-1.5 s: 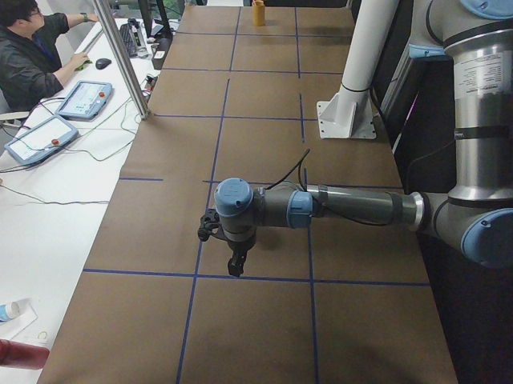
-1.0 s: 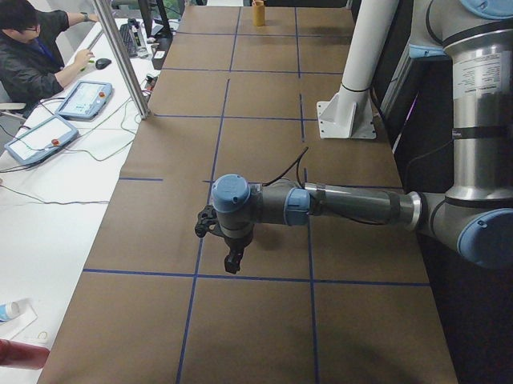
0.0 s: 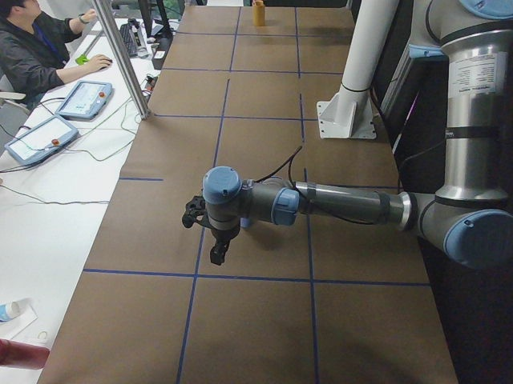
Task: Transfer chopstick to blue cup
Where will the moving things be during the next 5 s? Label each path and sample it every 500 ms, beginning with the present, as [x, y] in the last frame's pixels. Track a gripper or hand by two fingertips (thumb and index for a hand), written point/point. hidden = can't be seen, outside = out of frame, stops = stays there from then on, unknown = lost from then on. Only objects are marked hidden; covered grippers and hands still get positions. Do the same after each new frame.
blue cup: [246, 214] [246, 214] [246, 214] [246, 214] [246, 214] [242, 202] [238, 161] [235, 116] [241, 111] [246, 108] [247, 110]
hand on the right: [95, 16]/[100, 11] [108, 24]/[114, 21] [119, 31]/[127, 30] stops
robot's left gripper: [221, 260]/[233, 234] [222, 237]/[227, 212] [233, 225]/[235, 203] [239, 227]/[241, 207] [240, 227]/[241, 216] [239, 212]/[239, 211] [228, 162]/[228, 161] [234, 116]/[234, 115] [241, 106]/[241, 105] [246, 109]/[246, 108] [246, 111]/[246, 106]

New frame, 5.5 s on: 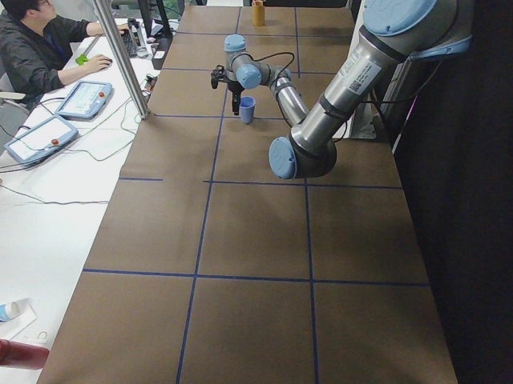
hand on the left: [104, 58]/[112, 60] [104, 58]/[112, 60] [104, 58]/[112, 60] [104, 58]/[112, 60] [104, 58]/[112, 60] [104, 58]/[112, 60] [105, 58]/[113, 61] [105, 58]/[113, 60] [104, 58]/[112, 60] [104, 58]/[111, 60] [88, 53]/[95, 56]
hand on the right: [122, 31]/[129, 30] [122, 32]/[129, 30] [123, 33]/[130, 30] [123, 33]/[130, 30] [123, 33]/[130, 30] [123, 33]/[130, 30] [123, 33]/[130, 30] [122, 32]/[129, 30] [121, 32]/[128, 31] [120, 35]/[126, 36] [94, 43]/[101, 42]
robot's left gripper: [236, 116]/[238, 103] [210, 150]/[219, 133] [207, 214]/[216, 193] [210, 230]/[218, 207] [209, 228]/[218, 205] [209, 227]/[218, 204] [209, 226]/[217, 203] [209, 226]/[217, 203] [209, 227]/[217, 204] [215, 236]/[222, 212] [227, 259]/[233, 233]
robot's right gripper: [267, 4]/outside [268, 1]/outside outside outside outside outside outside outside outside outside outside

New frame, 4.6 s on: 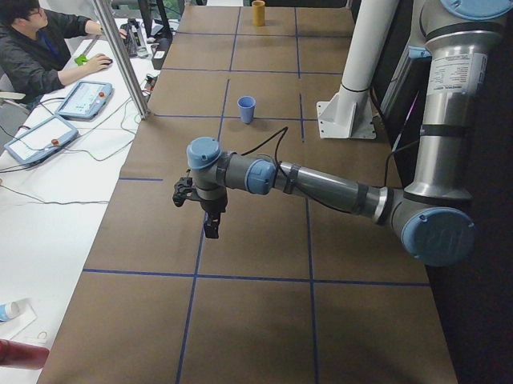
pink chopstick: hidden hidden [246, 36] [238, 65] [230, 80] [234, 88] [237, 94] stops
hand on the left: [104, 58]/[111, 60] [86, 53]/[93, 55] [68, 49]/[75, 52] [57, 64]/[61, 69] [53, 73]/[59, 76] [51, 63]/[59, 66] [48, 60]/[58, 63] [45, 63]/[58, 66] stops
hand on the right: [119, 35]/[126, 36] [91, 44]/[98, 43] [64, 52]/[71, 50] [62, 57]/[67, 62] outside outside [52, 54]/[58, 62] [55, 61]/[59, 69] stops
robot's left gripper: [216, 238]/[222, 214] [230, 263]/[235, 236] [247, 279]/[250, 250] stops
robot's right gripper: outside outside [236, 24]/[236, 23] [226, 52]/[227, 51] [217, 63]/[218, 62] [222, 72]/[223, 71] [227, 79]/[228, 78] [230, 83]/[232, 82] [225, 82]/[232, 76] [216, 65]/[223, 56] [219, 42]/[220, 33]

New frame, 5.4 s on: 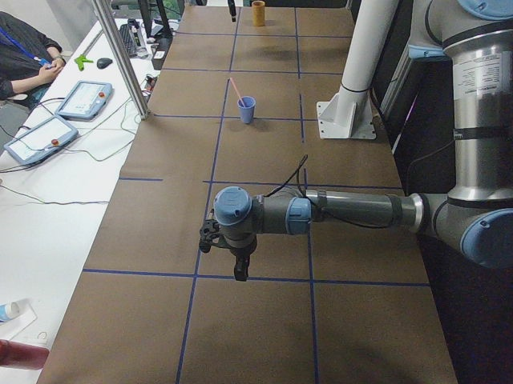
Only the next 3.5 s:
robot's right gripper: [235, 23]/[233, 15] [258, 6]/outside [268, 5]/outside stops

